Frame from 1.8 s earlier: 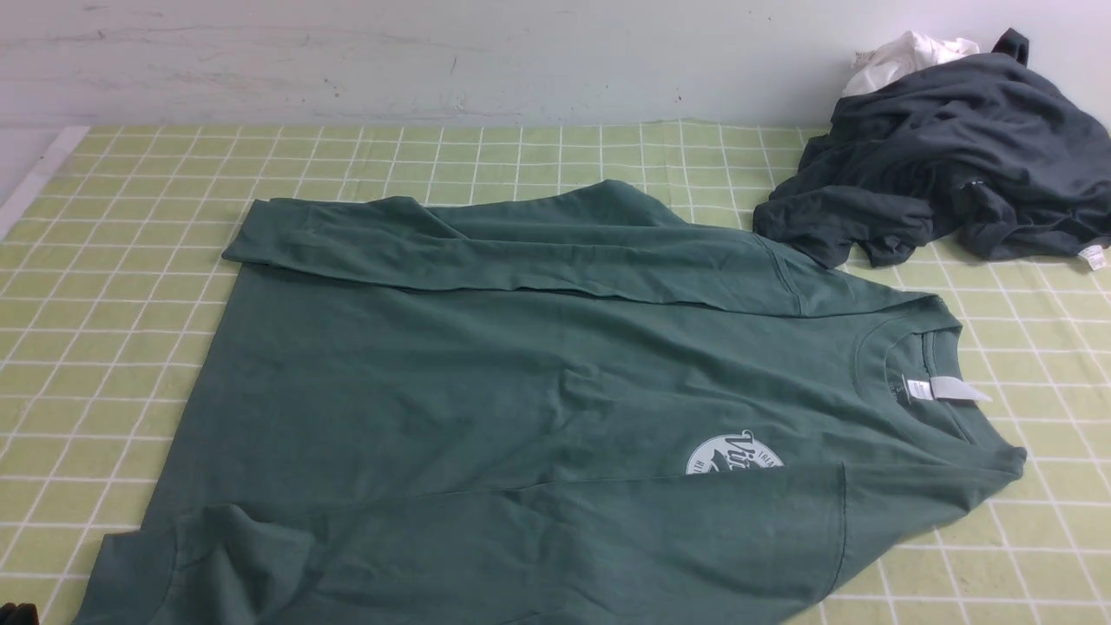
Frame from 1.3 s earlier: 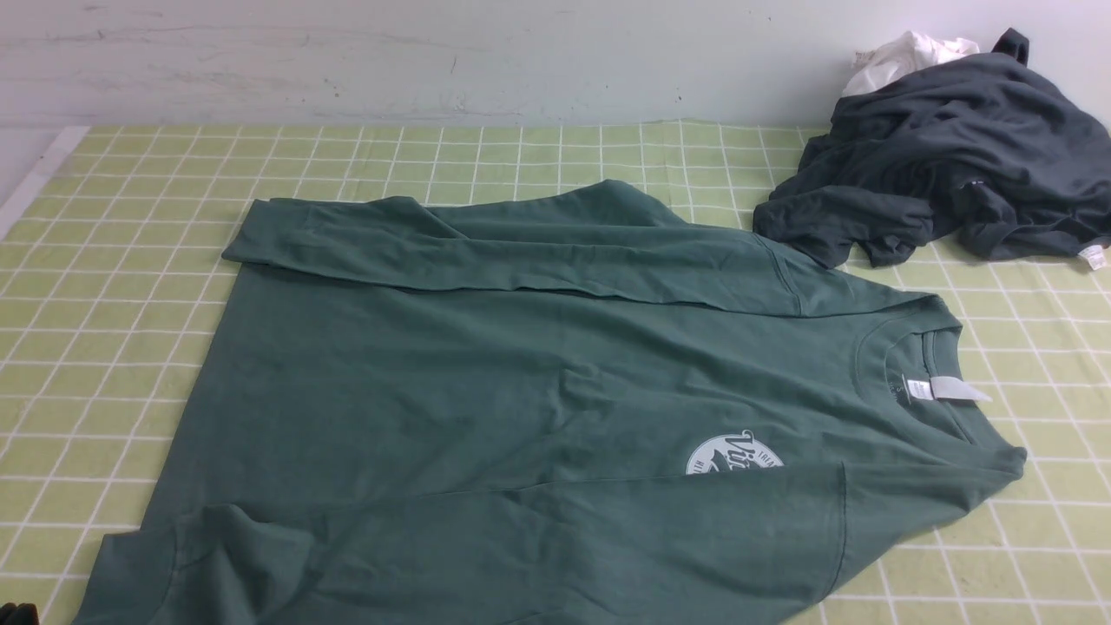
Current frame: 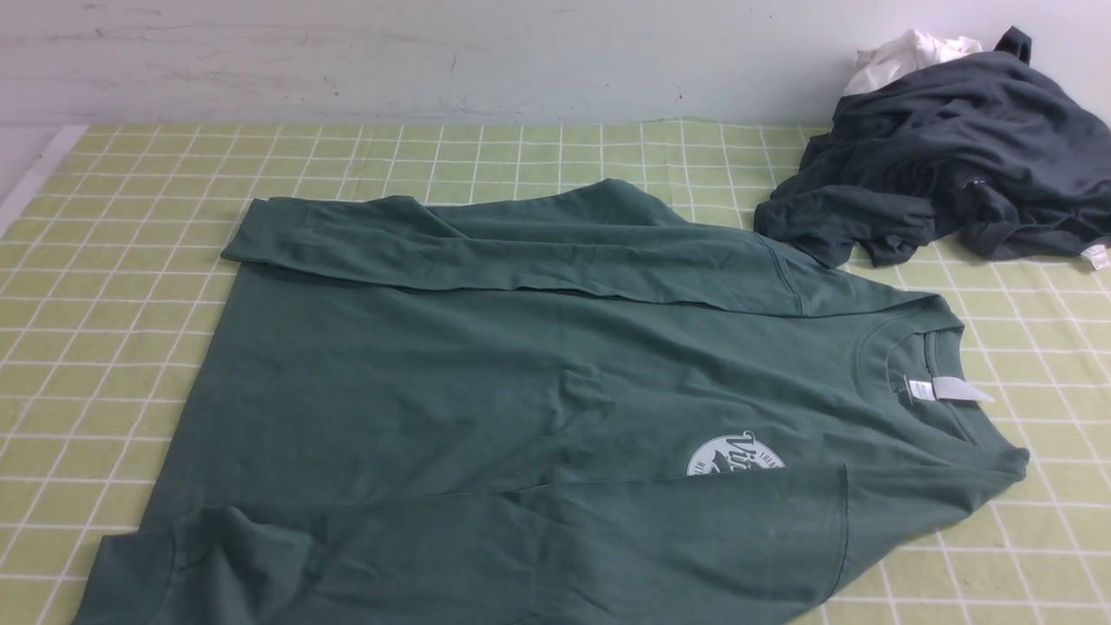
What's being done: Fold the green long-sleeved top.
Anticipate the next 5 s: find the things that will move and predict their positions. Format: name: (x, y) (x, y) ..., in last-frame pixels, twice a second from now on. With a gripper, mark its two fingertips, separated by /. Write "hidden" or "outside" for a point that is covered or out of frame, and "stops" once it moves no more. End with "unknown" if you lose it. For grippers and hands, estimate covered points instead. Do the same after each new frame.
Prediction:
robot's left gripper: outside outside (150, 495)/(154, 495) (134, 531)/(150, 527) (97, 561)/(157, 544) (124, 504)/(125, 504) (200, 214)/(201, 214) (245, 202)/(251, 202) (241, 209)/(283, 208) (270, 229)/(272, 229) (238, 190)/(239, 190)
robot's right gripper: outside outside (978, 576)/(979, 576) (902, 582)/(903, 582) (896, 579)/(896, 579) (894, 580)/(895, 579) (897, 579)/(898, 578) (897, 561)/(898, 561) (903, 558)/(904, 558) (904, 556)/(905, 555) (901, 548)/(902, 547)

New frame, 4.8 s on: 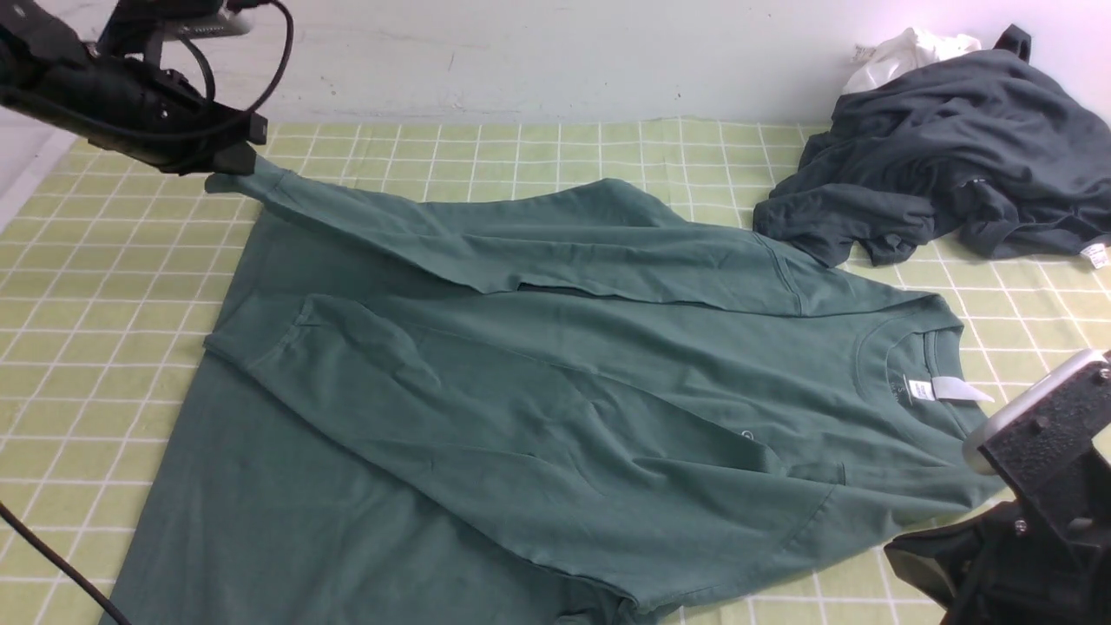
robot's left gripper: (265, 160)/(265, 160) (181, 276)/(182, 276) (175, 376)/(203, 377) outside outside outside (181, 612)/outside outside outside (134, 616)/(134, 617) (111, 596)/(111, 596)
robot's right gripper: (904, 554)/(904, 554) (898, 547)/(899, 546) (891, 557)/(892, 556) (892, 568)/(893, 568) (888, 560)/(889, 560) (887, 560)/(888, 560) (895, 597)/(896, 597) (897, 602)/(897, 601) (889, 596)/(890, 595) (889, 596)/(890, 595) (903, 523)/(909, 506)

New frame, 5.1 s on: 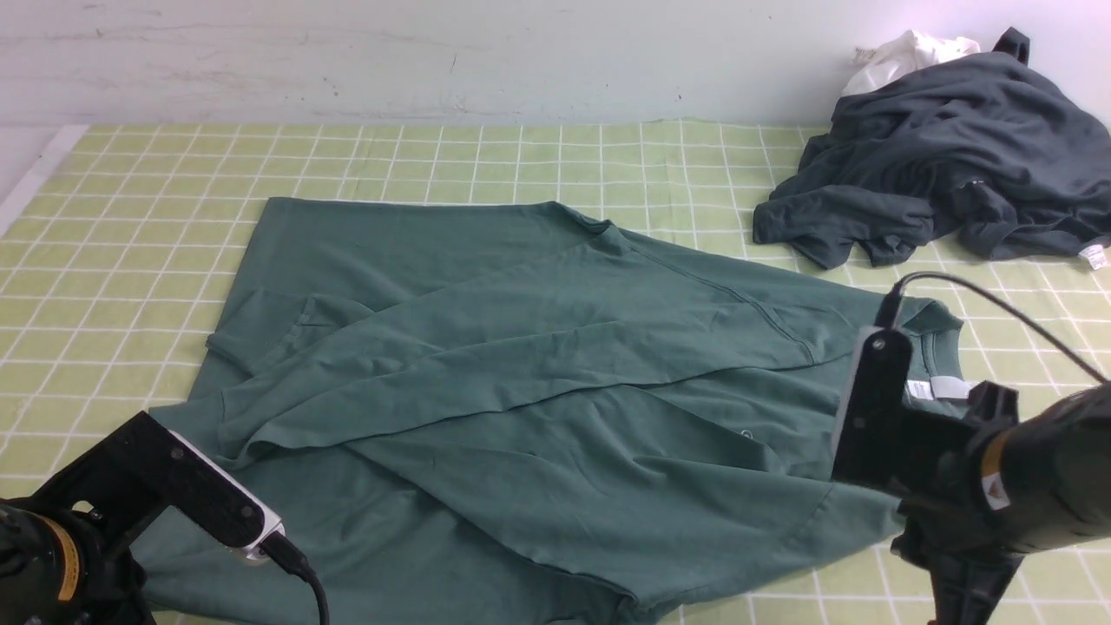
green long-sleeved top: (523, 417) (520, 413) (517, 410) (524, 338) (542, 302) (555, 300) (555, 300) (555, 300) (555, 300) (624, 289) (739, 271)
robot's left gripper: (112, 594)/(113, 594) (117, 568)/(117, 568) (92, 568)/(93, 568) (91, 273)/(92, 274) (236, 165)/(237, 165) (257, 176)/(293, 185) (173, 128)/(196, 134) (155, 117)/(155, 117) (81, 407)/(81, 407) (90, 374)/(90, 374) (94, 378)/(94, 378)
robot's right gripper: (909, 546)/(914, 515) (863, 558)/(862, 518) (867, 498)/(867, 496) (874, 340)/(875, 339) (822, 246)/(823, 245) (812, 247)/(827, 238) (879, 257)/(897, 249) (990, 344)/(1010, 344) (931, 357)/(984, 370) (930, 354)/(934, 354) (1089, 74)/(1094, 74)

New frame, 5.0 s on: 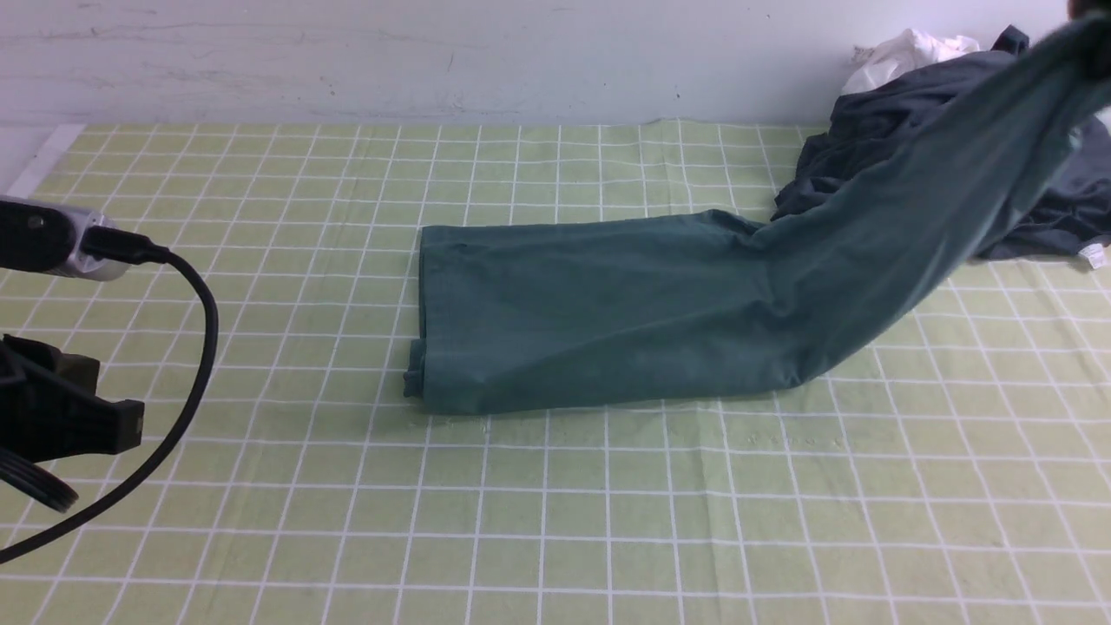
green long-sleeved top: (739, 271) (614, 306) (608, 316) stops
robot's left gripper: (94, 378)/(94, 378) (105, 375)/(105, 375) (105, 379)/(105, 379) (89, 330)/(89, 330) outside outside outside stops
robot's right gripper: (1089, 74)/(1094, 74) (569, 163)/(572, 163) (470, 186)/(511, 178) (454, 343)/(456, 342) (548, 38)/(548, 38) outside outside (1077, 553)/(1077, 553) outside outside outside

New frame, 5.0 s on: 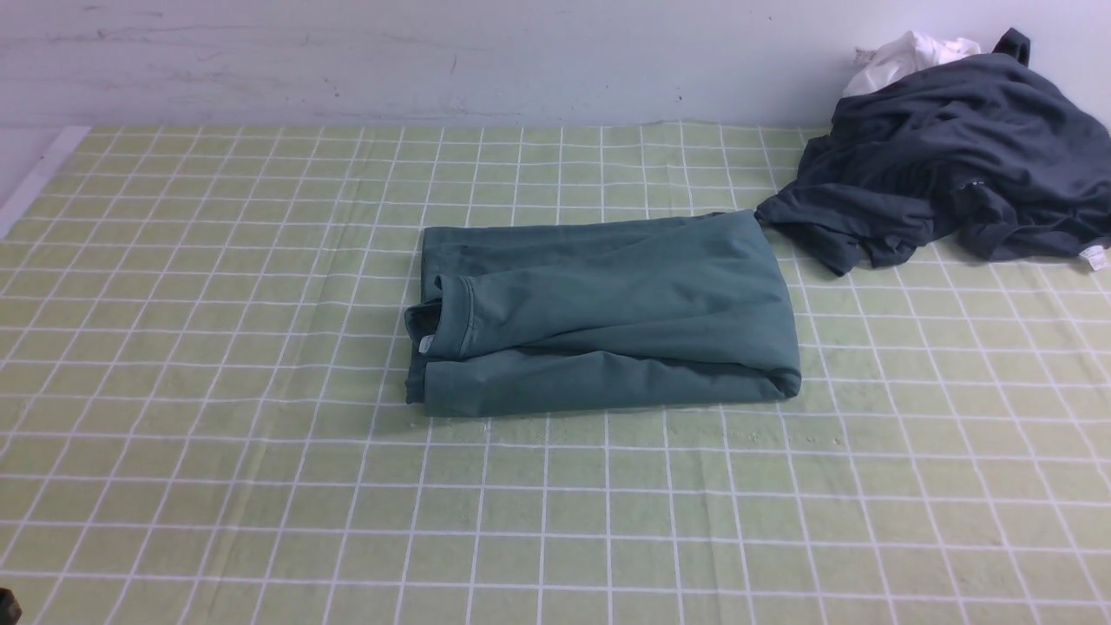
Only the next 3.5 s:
robot's left gripper: outside outside outside (5, 539)/(5, 539) outside stops

